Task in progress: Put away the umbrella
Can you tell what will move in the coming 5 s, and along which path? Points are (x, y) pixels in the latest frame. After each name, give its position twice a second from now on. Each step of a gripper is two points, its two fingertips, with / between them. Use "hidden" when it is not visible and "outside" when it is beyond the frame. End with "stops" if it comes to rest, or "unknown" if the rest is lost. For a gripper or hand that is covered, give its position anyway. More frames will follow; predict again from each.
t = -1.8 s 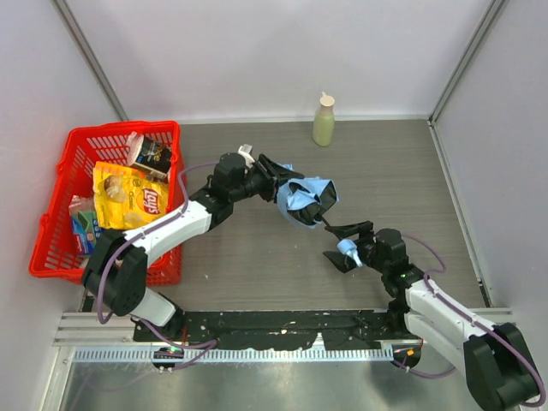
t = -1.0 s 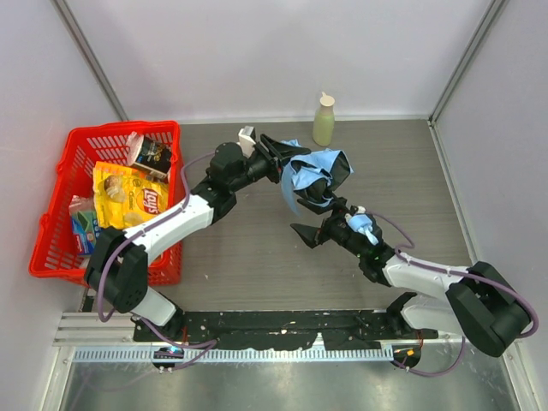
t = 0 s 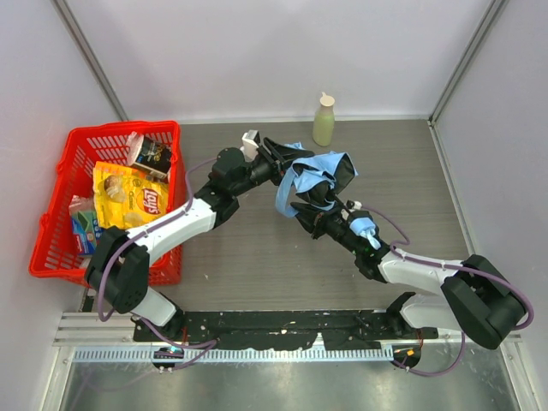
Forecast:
light blue folding umbrella: (322, 182) (320, 202) (309, 224) (301, 233) (296, 244) (294, 251) (289, 262) (285, 268) (283, 265) (284, 263) (287, 260)
robot's left gripper: (313, 164)/(313, 153) (313, 176)/(312, 165) (301, 207)/(306, 198) (292, 210)/(300, 202) (283, 230)/(292, 223) (286, 230)/(294, 222) (278, 249)/(287, 241) (274, 251)/(284, 245) (272, 242)/(283, 236) (273, 238)/(283, 232) (274, 238)/(284, 231)
robot's right gripper: (291, 204)/(290, 208) (315, 192)/(315, 192) (327, 182)/(327, 182) (303, 185)/(303, 185) (285, 213)/(285, 213) (285, 218)/(285, 218) (273, 241)/(273, 241) (268, 253)/(268, 253) (267, 250)/(267, 250) (266, 237)/(266, 237) (267, 242)/(267, 242)

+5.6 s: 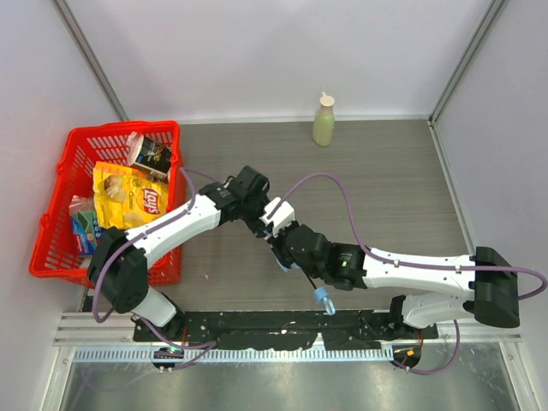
light blue folding umbrella: (289, 256) (286, 257) (288, 256) (275, 209) (279, 210) (281, 236) (298, 231) (301, 234) (306, 230) (351, 188) (372, 179)
robot's left gripper: (277, 233)/(286, 225) (274, 233)/(283, 225) (275, 231)/(284, 223) (265, 179)/(276, 176) (278, 185)/(289, 191) (277, 220)/(287, 227) (300, 213)/(308, 220) (309, 219)/(314, 223) (272, 192)/(282, 192) (254, 197)/(270, 200) (260, 211)/(275, 223)
robot's right gripper: (268, 226)/(268, 226) (264, 231)/(264, 231) (253, 253)/(258, 246) (298, 231)/(313, 221) (317, 231)/(337, 225) (317, 240)/(337, 235) (298, 266)/(315, 257) (293, 258)/(300, 251) (299, 248)/(309, 244) (353, 194)/(363, 197) (361, 182)/(380, 185)

